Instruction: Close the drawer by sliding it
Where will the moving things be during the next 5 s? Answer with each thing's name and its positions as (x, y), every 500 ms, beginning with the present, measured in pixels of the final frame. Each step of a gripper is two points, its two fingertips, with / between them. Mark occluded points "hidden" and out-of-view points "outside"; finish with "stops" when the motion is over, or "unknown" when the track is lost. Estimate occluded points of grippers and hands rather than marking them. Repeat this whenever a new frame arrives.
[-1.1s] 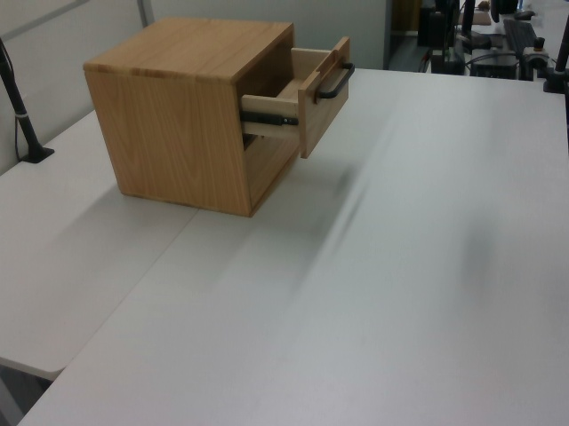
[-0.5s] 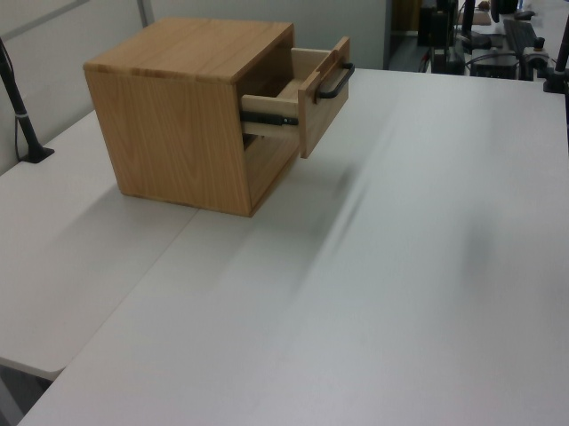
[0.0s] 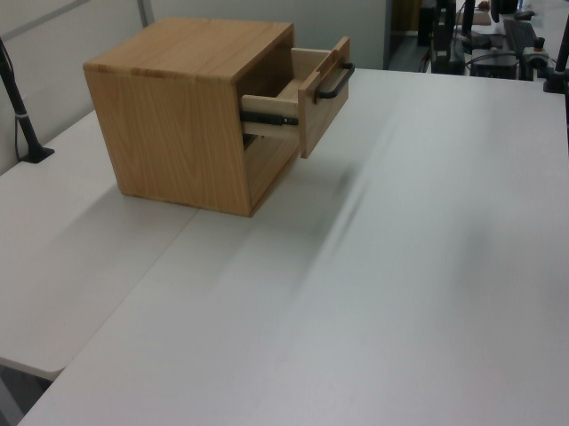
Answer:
wooden drawer with black handle: (300, 96) (300, 96) (300, 96) (299, 96) (275, 93) (251, 90) (245, 89) stops
gripper: (444, 59)/(442, 66) (431, 65)/(431, 66) (393, 93)/(393, 93) (352, 100)/(351, 101) (324, 92)/(323, 92) (291, 89)/(291, 89) (284, 88)/(284, 88) (311, 102)/(310, 103) (377, 78)/(377, 79) (441, 62)/(440, 63) (449, 54)/(439, 67)

